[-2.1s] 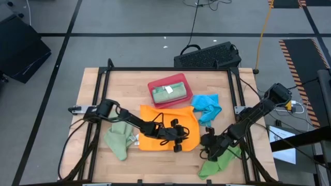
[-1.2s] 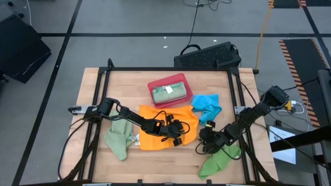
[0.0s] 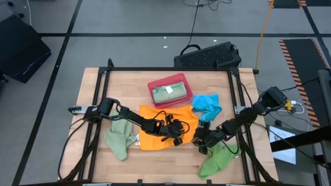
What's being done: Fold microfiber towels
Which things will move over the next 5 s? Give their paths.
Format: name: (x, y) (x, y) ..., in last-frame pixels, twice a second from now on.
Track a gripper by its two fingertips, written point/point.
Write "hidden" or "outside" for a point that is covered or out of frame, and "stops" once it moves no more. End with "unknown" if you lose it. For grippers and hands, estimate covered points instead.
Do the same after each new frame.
robot's left gripper: (181, 127)/(182, 131) (181, 126)/(182, 129) (180, 123)/(181, 126) (180, 124)/(182, 127) (181, 124)/(183, 127) (181, 124)/(183, 127) (181, 124)/(183, 127) (182, 124)/(184, 127) (184, 129)/(185, 132) (174, 128)/(175, 132) (174, 127)/(175, 131)
robot's right gripper: (192, 143)/(193, 138) (188, 147)/(188, 142) (194, 147)/(194, 142) (190, 141)/(190, 135) (190, 141)/(190, 139) (195, 155)/(195, 155) (192, 141)/(192, 136) (192, 141)/(191, 139) (195, 152)/(195, 152) (197, 153)/(197, 151) (195, 146)/(195, 144)

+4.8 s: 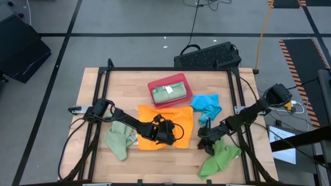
robot's left gripper: (170, 124)/(172, 127) (182, 136)/(183, 140) (182, 133)/(183, 136) (183, 133)/(184, 136) (185, 137)/(185, 141) (158, 124)/(160, 127) (152, 123)/(154, 126) (136, 103)/(140, 107) (137, 97)/(142, 104) (139, 97)/(142, 105) (141, 102)/(142, 109)
robot's right gripper: (197, 149)/(197, 147) (195, 151)/(194, 147) (189, 151)/(189, 148) (193, 159)/(193, 159) (188, 149)/(188, 149) (192, 137)/(192, 137) (188, 132)/(188, 132) (187, 113)/(187, 112) (192, 112)/(194, 109) stops

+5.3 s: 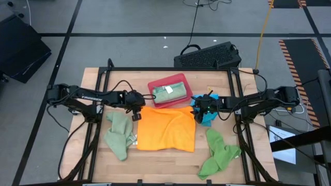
orange microfiber towel: (166, 129) (166, 129) (166, 129) (166, 129) (166, 129) (167, 130) (167, 130) (168, 131) (167, 133) (167, 135) (167, 137)
robot's left gripper: (142, 106)/(142, 108) (141, 102)/(142, 106) (142, 106)/(142, 108) (146, 114)/(146, 114) (146, 118)/(146, 119) (147, 119)/(147, 119) (147, 119)/(147, 119) (145, 122)/(145, 122) (138, 125)/(138, 125) (139, 133)/(139, 133) (139, 140)/(139, 140)
robot's right gripper: (190, 112)/(193, 107) (190, 112)/(193, 107) (190, 112)/(192, 107) (189, 111)/(192, 107) (191, 116)/(195, 111) (189, 114)/(192, 110) (189, 109)/(189, 108) (193, 113)/(193, 113) (194, 123)/(194, 123) (193, 130)/(193, 130) (195, 138)/(195, 138)

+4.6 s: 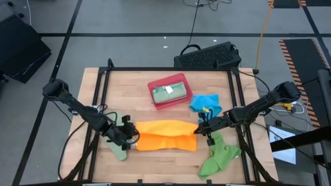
robot's left gripper: (138, 134)/(138, 134) (139, 140)/(139, 140) (138, 143)/(138, 143) (138, 144)/(138, 144) (140, 146)/(140, 147) (142, 147)/(142, 149) (151, 131)/(152, 132) (153, 131)/(153, 132) (149, 131)/(149, 132) (140, 125)/(141, 131) (142, 126)/(142, 131)
robot's right gripper: (193, 134)/(193, 134) (196, 140)/(196, 140) (197, 143)/(197, 143) (196, 146)/(196, 145) (198, 150)/(197, 147) (200, 150)/(198, 145) (188, 142)/(188, 139) (191, 150)/(191, 149) (194, 151)/(194, 151) (191, 141)/(191, 141) (186, 138)/(186, 138)

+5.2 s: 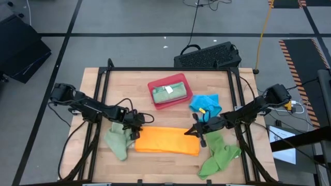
orange microfiber towel: (168, 140) (168, 140) (169, 140) (170, 140) (171, 139) (172, 137) (173, 137) (173, 137) (172, 135) stops
robot's left gripper: (141, 127)/(142, 130) (145, 128)/(145, 128) (148, 131)/(148, 131) (149, 130)/(149, 131) (140, 124)/(142, 131) (140, 124)/(144, 132) (141, 122)/(145, 129) (143, 124)/(145, 129) (144, 128)/(144, 129) (142, 129)/(142, 129) (143, 124)/(144, 130)
robot's right gripper: (184, 134)/(184, 134) (167, 124)/(167, 122) (150, 133)/(149, 126) (150, 129)/(150, 129) (152, 126)/(152, 125) (154, 121)/(154, 121) (155, 121)/(155, 121) (155, 121)/(155, 121) (154, 121)/(154, 121) (154, 118)/(154, 118) (152, 116)/(152, 116)

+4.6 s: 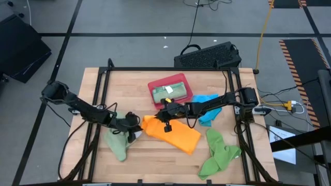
robot's left gripper: (143, 129)/(143, 130) (144, 124)/(145, 131) (145, 123)/(146, 124) (143, 123)/(144, 126) (141, 119)/(144, 126) (145, 116)/(148, 123) (146, 116)/(148, 122) (147, 118)/(148, 122) (147, 124)/(147, 124) (143, 134)/(143, 134) (143, 135)/(143, 135)
robot's right gripper: (153, 117)/(153, 117) (152, 117)/(152, 116) (152, 117)/(152, 117) (152, 117)/(152, 117) (153, 116)/(153, 116) (153, 114)/(153, 114) (153, 114)/(153, 114) (153, 114)/(153, 114) (155, 115)/(155, 115) (156, 120)/(156, 120) (159, 128)/(158, 123)

